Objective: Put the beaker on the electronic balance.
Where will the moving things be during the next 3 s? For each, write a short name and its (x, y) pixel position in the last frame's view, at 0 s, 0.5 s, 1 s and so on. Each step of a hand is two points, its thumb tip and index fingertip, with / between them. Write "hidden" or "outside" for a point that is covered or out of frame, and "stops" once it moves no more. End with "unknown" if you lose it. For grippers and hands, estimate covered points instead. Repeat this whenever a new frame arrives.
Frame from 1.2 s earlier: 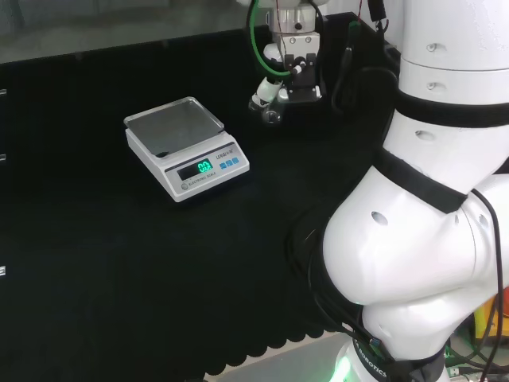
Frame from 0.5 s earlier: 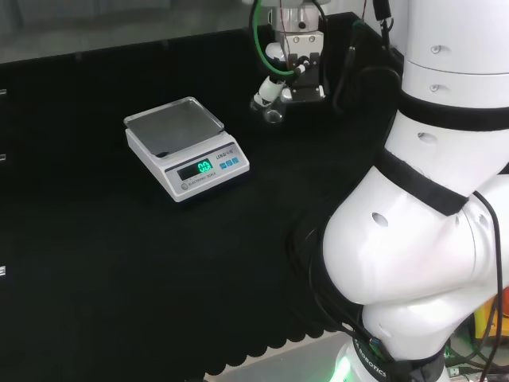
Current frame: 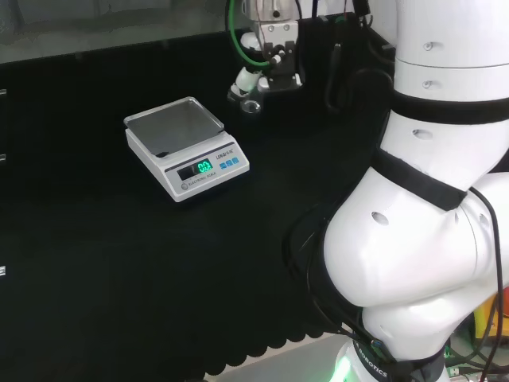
clear glass beaker: (253, 94) (223, 96) (194, 98) (182, 108) (178, 114) stops
white and black robot hand: (233, 99)/(262, 88) (205, 101)/(232, 90) (177, 103)/(202, 92) (163, 113)/(190, 101) (155, 117)/(186, 103) (138, 106)/(184, 87) (135, 98)/(181, 80)

